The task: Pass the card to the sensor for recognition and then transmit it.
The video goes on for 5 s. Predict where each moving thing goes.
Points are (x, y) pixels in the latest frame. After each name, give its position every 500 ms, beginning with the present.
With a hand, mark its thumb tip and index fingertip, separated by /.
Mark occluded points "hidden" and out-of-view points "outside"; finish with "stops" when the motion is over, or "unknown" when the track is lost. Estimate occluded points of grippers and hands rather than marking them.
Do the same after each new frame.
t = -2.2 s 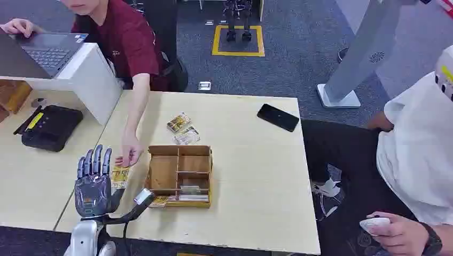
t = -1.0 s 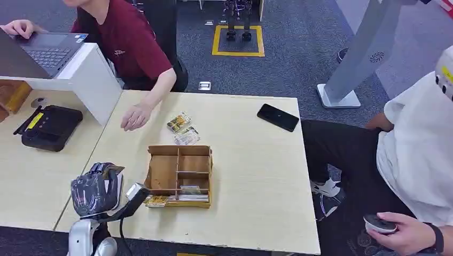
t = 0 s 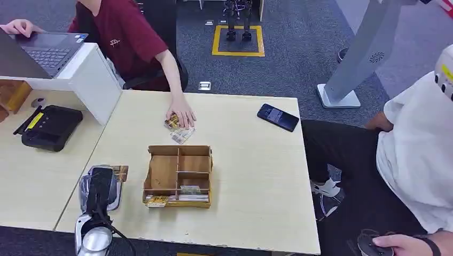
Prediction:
yellow and brown card: (114, 173) (101, 174) (100, 178) (101, 180) (103, 181) (107, 183) (112, 178) (115, 155) (110, 124) (112, 116) (122, 115)
light grey card reader: (106, 192) (106, 192) (106, 192) (106, 192) (105, 191) (93, 191) (83, 191) stops
yellow and black card: (176, 122) (166, 115) stops
pale patterned card: (183, 134) (172, 127) (170, 125) stops
round white and black controller: (375, 246) (368, 252) (367, 251) (361, 250) (354, 248) (357, 241) (373, 221) (375, 190) (344, 176) (341, 177) (372, 169)
robot hand: (108, 174)/(103, 170) (96, 175)/(90, 170) (96, 178)/(89, 173) (97, 180)/(91, 174) (99, 181)/(93, 175) (104, 183)/(99, 176) (110, 178)/(104, 172) (110, 155)/(101, 151) (105, 124)/(96, 120) (107, 117)/(99, 111) (127, 123)/(102, 107)
human hand, person in maroon on the left: (16, 33)/(28, 36) (16, 32)/(29, 35) (19, 34)/(24, 39) (24, 36)/(19, 44) stops
human hand, person in maroon on the right: (167, 119)/(182, 128) (158, 111)/(171, 121) (156, 109)/(168, 120) (157, 109)/(170, 122) (157, 111)/(173, 124) (157, 113)/(173, 125) (157, 113)/(173, 125) (156, 113)/(171, 125) (145, 105)/(156, 116) (132, 106)/(136, 114) (136, 110)/(137, 115)
human hand with wristwatch: (373, 241)/(379, 255) (367, 248)/(372, 255) (366, 246)/(371, 255) (357, 243)/(363, 255) (348, 239)/(350, 255) (352, 231)/(348, 248) (373, 212)/(360, 227) (376, 180)/(361, 194) (341, 165)/(331, 179) (337, 168)/(326, 180) (374, 163)/(356, 169)

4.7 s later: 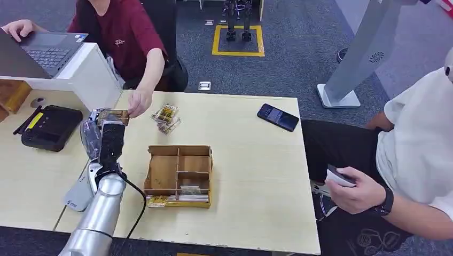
yellow and brown card: (114, 117) (128, 113) (127, 114) stops
yellow printed card: (156, 202) (156, 202) (156, 202) (156, 202) (156, 202) (156, 202) (156, 202) (156, 202) (156, 202) (156, 202) (153, 185)
light grey card reader: (82, 191) (82, 191) (90, 189) (99, 188) (107, 186) stops
round white and black controller: (342, 178) (393, 163) (400, 168) (407, 172) (415, 177) (403, 183) (392, 189) (382, 194) (381, 195) (381, 196) (398, 180)
robot hand: (108, 119)/(101, 112) (139, 127)/(103, 103) (148, 156)/(120, 128) (158, 185)/(138, 154) (167, 214)/(156, 180) (167, 216)/(162, 184) (166, 218)/(167, 187) (165, 218)/(171, 189) (162, 212)/(165, 188) (159, 206)/(160, 187) (153, 189)/(155, 176)
human hand, person in maroon on the right: (130, 112)/(130, 117) (140, 110)/(142, 113) (126, 130)/(134, 133) (113, 151)/(126, 154) (99, 172)/(118, 174) (118, 151)/(135, 156) (137, 131)/(153, 137) (151, 114)/(167, 122) (149, 112)/(161, 119) (147, 110)/(156, 117) (147, 107)/(155, 112)
human hand with wristwatch: (337, 170)/(326, 182) (399, 158)/(377, 161) (405, 162)/(384, 164) (411, 166)/(392, 168) (418, 170)/(400, 171) (407, 177)/(389, 179) (396, 183)/(379, 187) (388, 189)/(370, 194) (388, 190)/(370, 197) (388, 191)/(370, 199) (407, 176)/(390, 184)

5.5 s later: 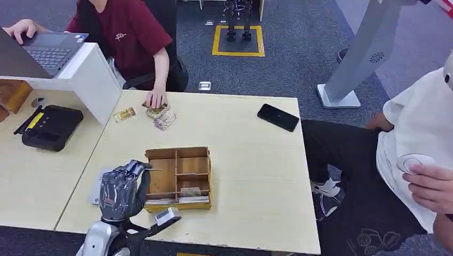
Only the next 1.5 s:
yellow printed card: (150, 169) (142, 150) (135, 132) (127, 113)
round white and black controller: (416, 164) (399, 169) (382, 175) (365, 180)
robot hand: (147, 172)/(150, 165) (138, 153)/(140, 146) (130, 134)/(130, 127) (121, 115)/(120, 108)
human hand, person in maroon on the right: (147, 105)/(154, 108) (143, 107)/(148, 111) (139, 110)/(143, 114) (135, 113)/(137, 117)
human hand with wristwatch: (427, 161)/(411, 168) (411, 166)/(393, 173) (395, 171)/(376, 179) (379, 176)/(359, 185)

